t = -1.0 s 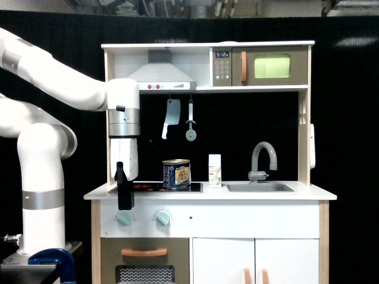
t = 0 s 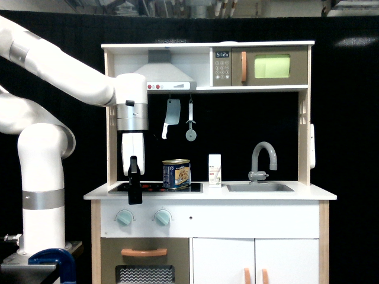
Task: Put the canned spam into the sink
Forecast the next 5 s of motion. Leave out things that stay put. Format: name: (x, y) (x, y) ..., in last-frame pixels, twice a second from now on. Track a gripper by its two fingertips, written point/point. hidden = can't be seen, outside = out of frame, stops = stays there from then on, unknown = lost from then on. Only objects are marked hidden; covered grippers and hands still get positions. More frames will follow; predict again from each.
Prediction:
blue spam can: (176, 174) (176, 174) (176, 174) (176, 174) (176, 174) (177, 174) (177, 174) (176, 173) (169, 164) (207, 166) (236, 161)
gripper: (136, 195)/(136, 201) (132, 178)/(149, 181) (136, 168)/(158, 169) (144, 163)/(165, 164) (151, 161)/(172, 162) (158, 161)/(178, 162) (163, 163)/(183, 164) (165, 166)/(185, 167) (171, 161)/(176, 161) (207, 161)/(207, 161) (235, 159)/(235, 159)

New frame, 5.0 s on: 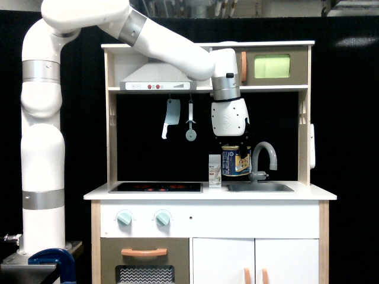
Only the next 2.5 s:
blue spam can: (236, 161) (243, 167) (245, 181) stops
gripper: (235, 159)/(235, 159) (234, 159)/(252, 160) (228, 159)/(252, 160) (191, 154)/(214, 155) (152, 154)/(175, 155) (142, 156)/(164, 157)

